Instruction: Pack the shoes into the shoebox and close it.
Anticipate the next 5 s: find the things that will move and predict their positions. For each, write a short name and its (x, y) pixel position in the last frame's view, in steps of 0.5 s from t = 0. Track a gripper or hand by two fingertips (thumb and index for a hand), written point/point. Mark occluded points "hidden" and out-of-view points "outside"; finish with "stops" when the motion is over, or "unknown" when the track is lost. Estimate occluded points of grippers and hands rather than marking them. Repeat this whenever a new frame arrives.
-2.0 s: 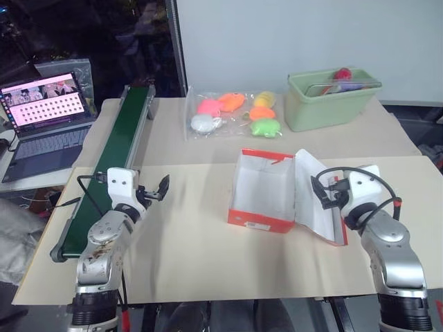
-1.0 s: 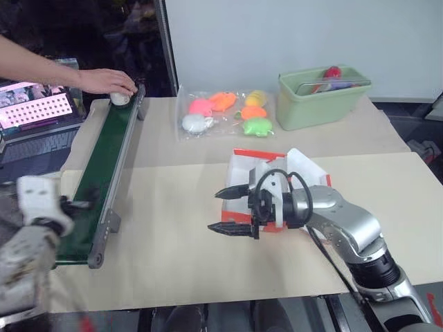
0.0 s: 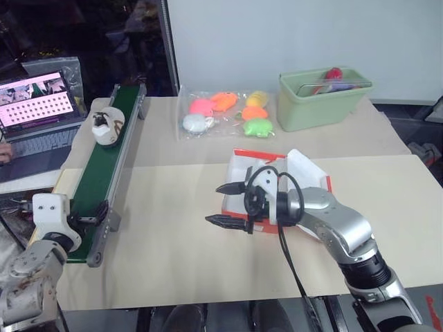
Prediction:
white shoe with brown laces: (108, 127) (96, 152) (87, 175) (95, 168) (142, 104) (188, 123) (209, 123) (223, 115) (258, 144) (265, 192) (267, 195)
red shoebox with hinged lid: (276, 192) (276, 192) (276, 192) (276, 192) (274, 192) (269, 191) (266, 190) (265, 190) (265, 190) (270, 193) (278, 192)
left gripper: (47, 199)/(107, 201) (46, 198)/(104, 199) (49, 192)/(102, 194) (75, 164)/(113, 168) (120, 113)/(157, 118) (171, 127)/(204, 137) (192, 137)/(223, 151) (194, 148)/(223, 166) (197, 162)/(221, 186) (206, 167)/(227, 194) (206, 167)/(226, 194)
right gripper: (205, 218)/(215, 190) (206, 217)/(217, 189) (206, 215)/(217, 187) (203, 200)/(217, 176) (193, 152)/(211, 144) (201, 131)/(213, 137) (210, 115)/(217, 127) (226, 106)/(230, 117) (253, 136)/(259, 142) (255, 187)/(262, 190) (256, 193)/(263, 196)
human hand: (7, 161)/(13, 156) (12, 163)/(16, 156) (12, 164)/(15, 157) outside (9, 174)/(25, 161) (5, 178)/(16, 168) (2, 179)/(10, 171) outside outside outside outside

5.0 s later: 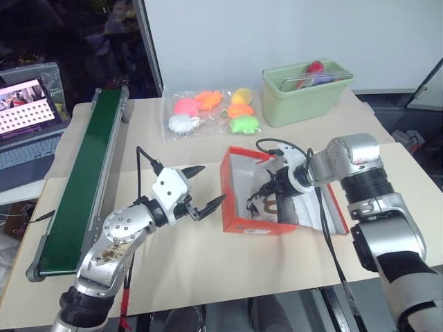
white shoe with brown laces: (267, 195) (263, 199) (262, 199) (258, 199) (257, 199) (258, 199) (258, 199) (260, 199) (264, 199) (267, 200) (257, 198)
white shoe with brown laces: hidden hidden (7, 136) (102, 94) (93, 111) (86, 132) (77, 156) (75, 169) (78, 176) (83, 167) (164, 149)
red shoebox with hinged lid: (278, 192) (273, 195) (272, 196) (268, 196) (267, 196) (268, 196) (268, 196) (270, 196) (273, 197) (276, 198) (266, 196)
left gripper: (206, 167)/(226, 194) (168, 162)/(201, 180) (75, 152)/(134, 151) (44, 177)/(100, 176) (40, 180)/(96, 181) (34, 176)/(90, 178) (34, 173)/(81, 177) (45, 175)/(79, 180) (54, 177)/(81, 181) (65, 163)/(86, 167) (147, 147)/(162, 150)
right gripper: (256, 193)/(263, 196) (234, 173)/(249, 160) (217, 149)/(244, 128) (204, 207)/(217, 181) (207, 232)/(213, 200) (209, 240)/(214, 207) (209, 239)/(214, 208) (209, 233)/(216, 203) (210, 224)/(218, 196) (210, 207)/(220, 181) (213, 151)/(225, 154)
human hand: outside outside (6, 156)/(18, 140) (101, 99)/(114, 102) outside outside outside outside outside outside outside

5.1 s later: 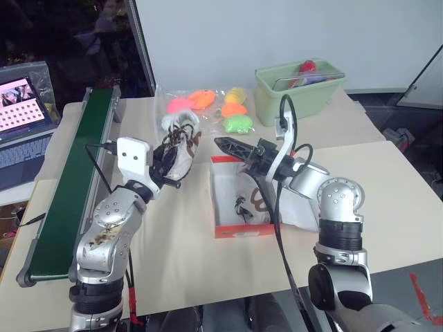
white shoe with brown laces: (180, 145) (206, 137) (209, 132) (209, 129) (224, 130) (246, 154) (227, 181) (226, 195) (224, 202) (228, 202) (231, 202)
left gripper: (163, 143)/(177, 146) (188, 135)/(201, 140) (191, 132)/(205, 136) (191, 134)/(206, 139) (190, 145)/(210, 158) (183, 175)/(197, 195) (191, 180)/(203, 202) (189, 180)/(201, 203) (191, 179)/(203, 202) (193, 179)/(205, 202) (197, 183)/(208, 205)
right gripper: (214, 140)/(226, 148) (205, 142)/(216, 145) (208, 134)/(215, 141) (213, 133)/(219, 138) (228, 133)/(234, 136) (250, 150)/(255, 146) (230, 174)/(235, 169) (230, 190)/(235, 184) (224, 190)/(230, 184) (235, 171)/(246, 165) (262, 184)/(277, 178)

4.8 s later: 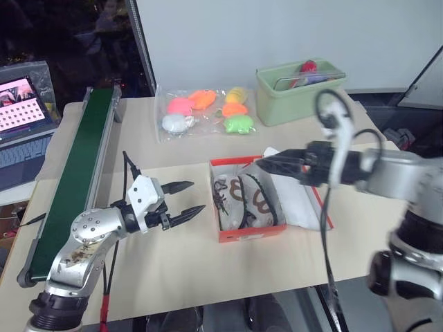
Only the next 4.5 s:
red shoebox with hinged lid: (267, 196) (268, 197) (269, 197) (265, 197) (268, 191) (263, 178) (240, 196) stops
left gripper: (195, 183)/(206, 205) (202, 183)/(211, 206) (206, 182)/(214, 206) (206, 181)/(213, 205) (205, 181)/(213, 204) (205, 181)/(213, 204) (204, 180)/(212, 203) (204, 180)/(211, 203) (184, 157)/(199, 173) (165, 150)/(186, 160)
right gripper: (255, 162)/(271, 155) (272, 217)/(285, 212) (286, 241)/(298, 238) (295, 232)/(308, 225) (305, 210)/(314, 204) (302, 180)/(307, 177) (241, 207)/(248, 205) (228, 192)/(233, 187) (253, 158)/(260, 156) (289, 132)/(298, 131)

